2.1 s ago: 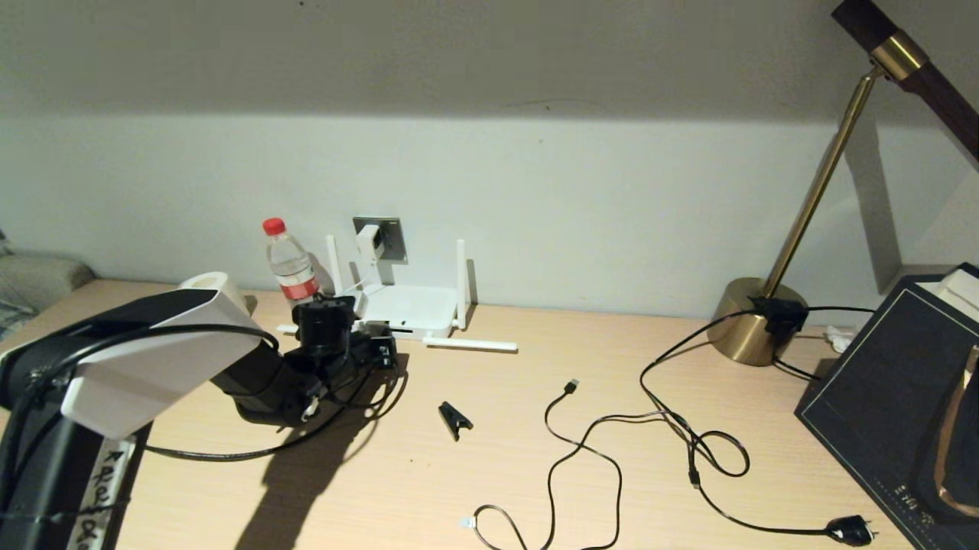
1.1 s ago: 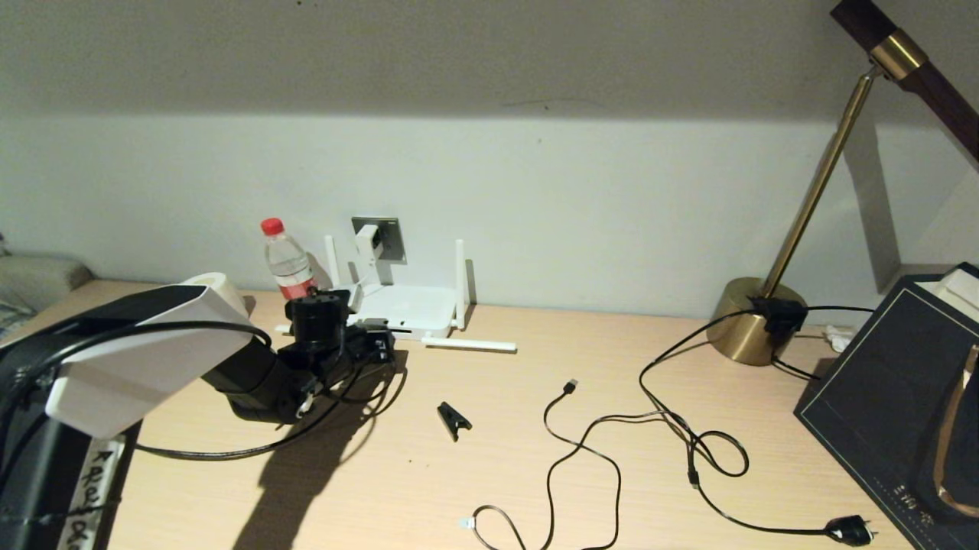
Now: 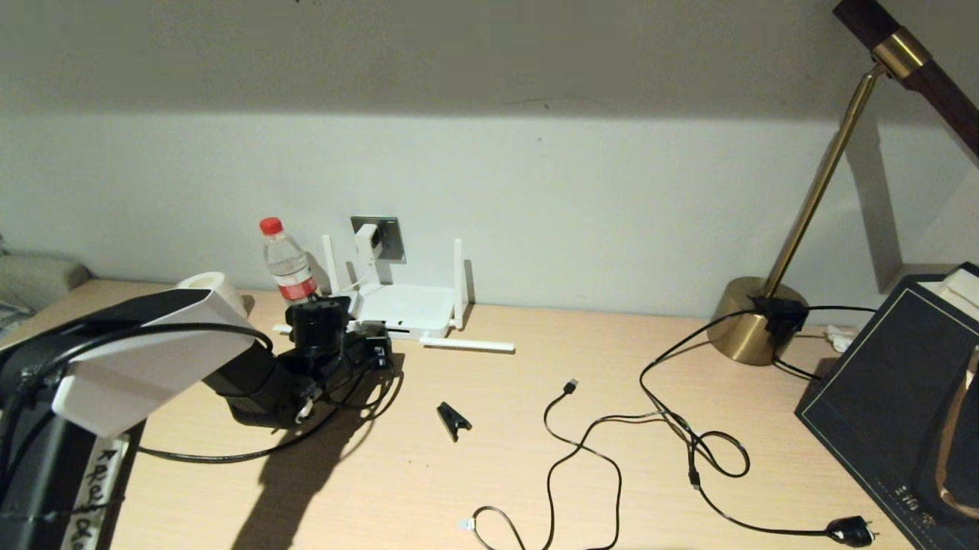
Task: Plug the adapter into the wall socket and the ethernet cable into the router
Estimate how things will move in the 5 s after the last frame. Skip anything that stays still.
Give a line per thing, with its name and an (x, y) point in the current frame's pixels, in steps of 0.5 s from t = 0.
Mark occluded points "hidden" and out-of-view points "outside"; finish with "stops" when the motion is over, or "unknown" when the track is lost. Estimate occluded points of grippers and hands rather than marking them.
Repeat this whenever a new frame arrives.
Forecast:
robot's left gripper: (373, 339) (372, 334) (373, 332) (373, 334) (374, 338) (379, 341) (384, 321) (331, 212) outside outside outside

